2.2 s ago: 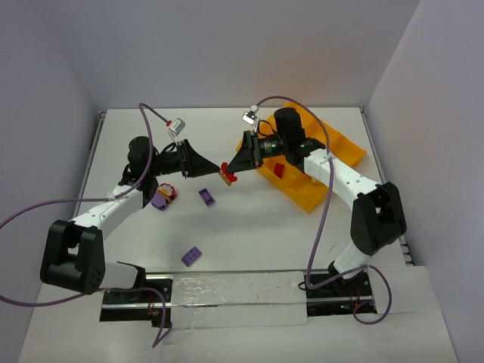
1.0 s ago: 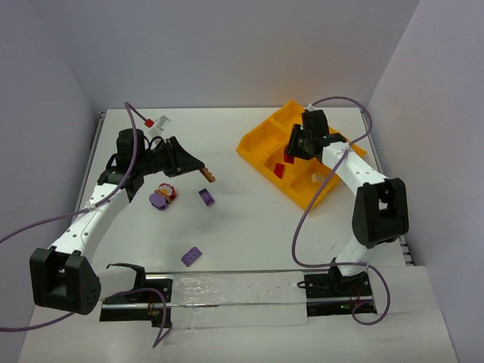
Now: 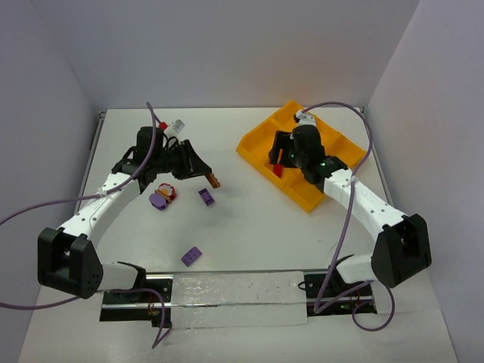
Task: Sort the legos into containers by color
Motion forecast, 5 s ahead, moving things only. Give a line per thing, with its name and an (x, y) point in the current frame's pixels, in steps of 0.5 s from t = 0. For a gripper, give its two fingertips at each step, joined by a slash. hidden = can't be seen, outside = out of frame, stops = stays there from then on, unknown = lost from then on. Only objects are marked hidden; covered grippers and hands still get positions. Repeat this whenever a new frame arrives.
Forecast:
brown flat plate: (213, 180) (220, 182) (224, 179) (225, 177) (225, 177) (271, 150) (291, 142) (324, 147) (346, 154) (340, 157) (337, 159)
robot's left gripper: (205, 172)/(211, 169) (215, 172)/(219, 171) (219, 167)/(222, 167) (220, 165)/(222, 165) (216, 163)/(224, 162) (181, 151)/(198, 145) (166, 159)/(186, 151) (159, 170)/(179, 160) (158, 169)/(179, 158) (159, 163)/(180, 153) (159, 163)/(180, 153)
robot's right gripper: (271, 154)/(289, 155) (240, 169)/(248, 165) (224, 182)/(229, 176) (221, 180)/(223, 177) (222, 180)/(224, 179) (266, 153)/(272, 155) (287, 140)/(294, 143) (319, 142)/(327, 146) (343, 152)/(350, 158) (339, 147)/(352, 158) (331, 134)/(347, 145)

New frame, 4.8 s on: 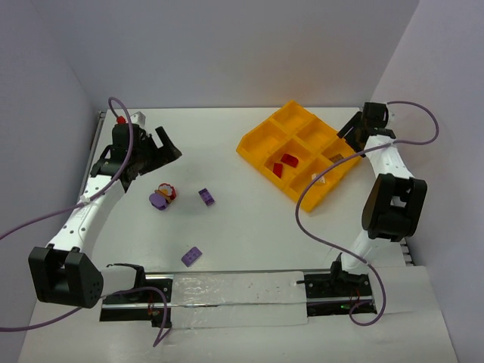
dark purple brick: (206, 197) (206, 197) (206, 197) (206, 197) (209, 194) (241, 161) (266, 143) (270, 143) (269, 141) hidden hidden
robot's left gripper: (159, 163)/(180, 153) (158, 173)/(179, 162) (143, 182)/(165, 168) (141, 184)/(163, 169) (141, 184)/(163, 169) (141, 184)/(163, 169) (152, 203)/(175, 193) (154, 202)/(177, 191) (166, 216)/(187, 208) (178, 243)/(204, 238) (177, 253)/(203, 251)
robot's right gripper: (342, 137)/(355, 149) (264, 143)/(282, 144) (201, 196)/(219, 187) (201, 202)/(219, 192) (206, 199)/(213, 195) (240, 152)/(247, 152) (260, 133)/(272, 135) (247, 149)/(262, 148) (215, 198)/(229, 191) (250, 162)/(266, 162) (249, 163)/(265, 163)

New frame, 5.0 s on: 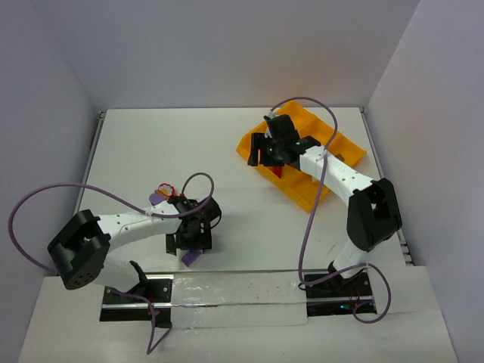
purple studded brick: (191, 256) (191, 256) (190, 257) (191, 258) (193, 257) (205, 234) (226, 182) (256, 138) (264, 144) (260, 152) (257, 154)
robot's left gripper: (177, 253)/(202, 252) (176, 255)/(201, 254) (180, 254)/(203, 253) (184, 255)/(206, 253) (186, 257)/(200, 256) (199, 240)/(208, 240) (223, 172)/(232, 170) (253, 134)/(260, 133) (255, 133)/(273, 130) (234, 138)/(254, 137) (160, 185)/(181, 176)
robot's right gripper: (249, 163)/(265, 163) (249, 163)/(265, 163) (249, 163)/(265, 164) (248, 164)/(264, 164) (248, 166)/(263, 166) (249, 165)/(265, 165) (286, 144)/(304, 147) (295, 153)/(313, 157) (298, 152)/(315, 157) (293, 154)/(310, 159) (283, 161)/(299, 165)

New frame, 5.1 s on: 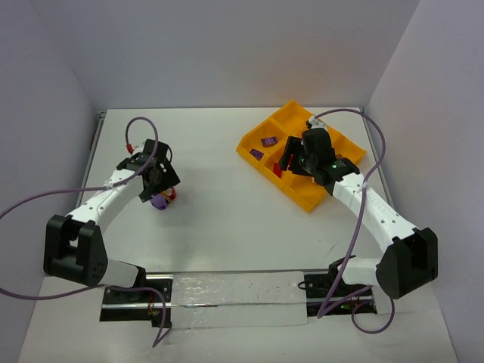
purple rounded brick: (158, 201) (158, 201) (158, 201) (164, 198) (172, 194) (177, 191) (177, 191) (179, 191) (183, 190) (181, 190) (191, 170)
red flower-print brick: (167, 191) (167, 191) (167, 191) (172, 189) (179, 185) (184, 182) (184, 182) (184, 182) hidden hidden (195, 151)
brown flat plate: (163, 196) (163, 196) (163, 196) (168, 193) (176, 189) (181, 186) (181, 186) (181, 186) hidden hidden (194, 158)
robot's left gripper: (152, 196)/(173, 185) (143, 202)/(163, 187) (152, 193)/(174, 181) (182, 187)/(204, 181) (176, 178)/(198, 171) (160, 190)/(185, 186) (163, 187)/(187, 186) (173, 190)/(196, 192) (174, 189)/(194, 191) (173, 189)/(190, 190) (179, 166)/(197, 166)
robot's right gripper: (280, 162)/(296, 166) (276, 163)/(292, 166) (276, 163)/(292, 166) (275, 163)/(292, 166) (276, 163)/(292, 166) (274, 163)/(291, 166) (274, 164)/(290, 167) (274, 164)/(290, 167) (274, 164)/(290, 167) (274, 164)/(290, 167) (250, 147)/(265, 150)

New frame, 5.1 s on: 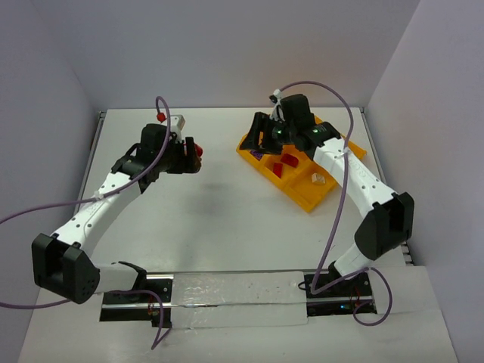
purple rounded brick: (194, 166) (200, 170) (201, 169) (201, 171) (200, 179) (203, 177) (225, 153) (253, 132) (259, 134) (259, 145) (259, 145)
red flower-print brick: (195, 151) (203, 155) (204, 154) (205, 156) (225, 152) (250, 151) (284, 164) (294, 167) (296, 169) (292, 168) (265, 163)
brown flat plate: (194, 158) (200, 162) (202, 160) (203, 163) (223, 159) (247, 158) (282, 169) (292, 172) (294, 174) (289, 173) (263, 171)
robot's left gripper: (183, 163)/(200, 164) (190, 166)/(206, 168) (193, 164)/(208, 166) (192, 165)/(207, 166) (192, 176)/(207, 177) (191, 177)/(207, 177) (217, 152)/(232, 149) (247, 132)/(261, 127) (252, 134)/(268, 128) (248, 131)/(262, 127) (234, 158)/(240, 154)
robot's right gripper: (240, 147)/(255, 151) (207, 140)/(221, 144) (199, 143)/(213, 148) (195, 153)/(202, 155) (224, 146)/(229, 151) (253, 152)/(260, 155) (282, 163)/(291, 166) (293, 164)/(301, 166) (294, 166)/(303, 169) (290, 167)/(298, 170) (258, 163)/(265, 166)

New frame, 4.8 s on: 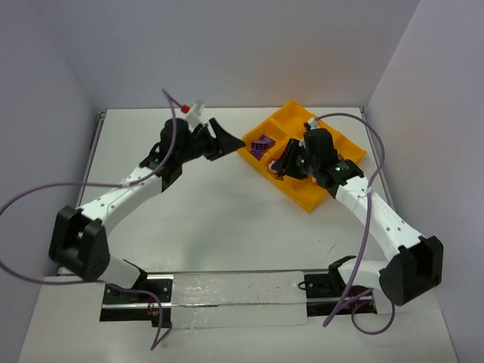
red flower-print brick: (277, 166) (246, 159) (237, 157) (237, 158) (237, 160) (235, 159) (231, 161) (230, 162) (229, 161) (235, 152) (251, 137)
brown flat plate: (275, 173) (245, 167) (238, 165) (239, 166) (239, 168) (237, 168) (234, 171) (232, 171) (231, 171) (229, 173) (227, 175)
robot's left gripper: (236, 148)/(245, 143) (233, 168)/(235, 165) (233, 177)/(233, 174) (234, 176)/(234, 173) (234, 174)/(234, 172) (234, 174)/(234, 171) (232, 168)/(231, 166) (232, 169)/(232, 167) (232, 171)/(232, 169) (231, 169)/(231, 167) (227, 173)/(227, 171)
robot's right gripper: (273, 166)/(281, 169) (242, 158)/(248, 161) (237, 157)/(241, 159) (237, 159)/(240, 160) (235, 161)/(239, 162) (234, 161)/(237, 162) (230, 166)/(232, 168) (229, 162)/(231, 164) (229, 162)/(232, 163) (230, 160)/(232, 161) (244, 137)/(248, 140)

